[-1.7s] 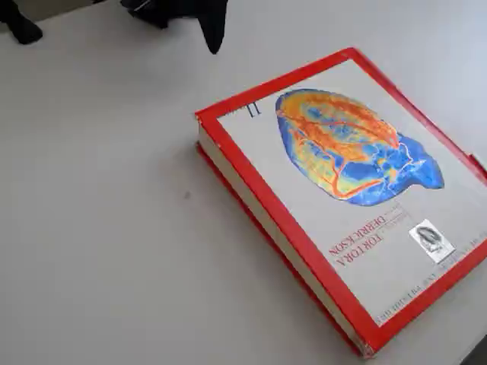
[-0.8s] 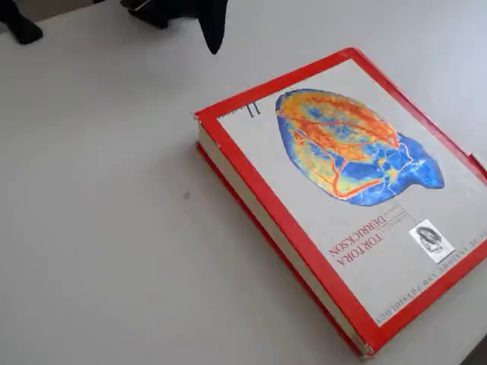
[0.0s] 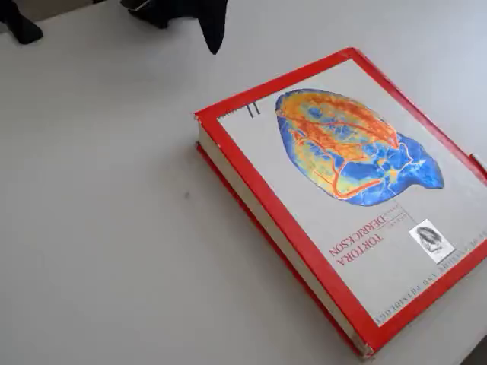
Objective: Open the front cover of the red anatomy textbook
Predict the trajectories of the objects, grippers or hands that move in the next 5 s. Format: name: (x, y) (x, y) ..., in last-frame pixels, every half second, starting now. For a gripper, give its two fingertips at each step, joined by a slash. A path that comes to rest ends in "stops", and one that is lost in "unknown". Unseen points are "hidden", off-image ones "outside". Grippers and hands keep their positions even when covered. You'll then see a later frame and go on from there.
red textbook front cover: (355, 182) (355, 182) (355, 182) (355, 182) (356, 181) (357, 179) (382, 141) (412, 95) (437, 59) (439, 68) (441, 76)
black robot gripper: (213, 53)/(216, 52) (210, 69)/(221, 66) (207, 85)/(226, 80) (208, 103)/(229, 100) (210, 109)/(232, 107) (210, 106)/(233, 105) outside outside outside outside outside

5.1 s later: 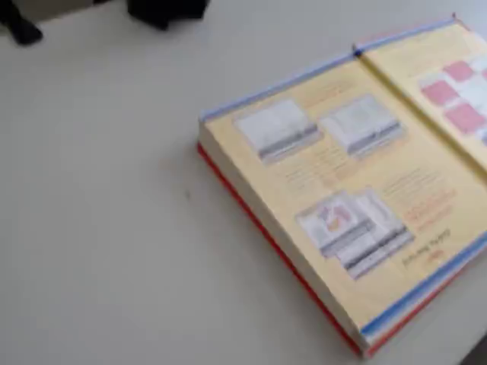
black robot gripper: outside outside outside (218, 50)/(221, 49) (215, 55)/(218, 53) (212, 60)/(215, 58) stops

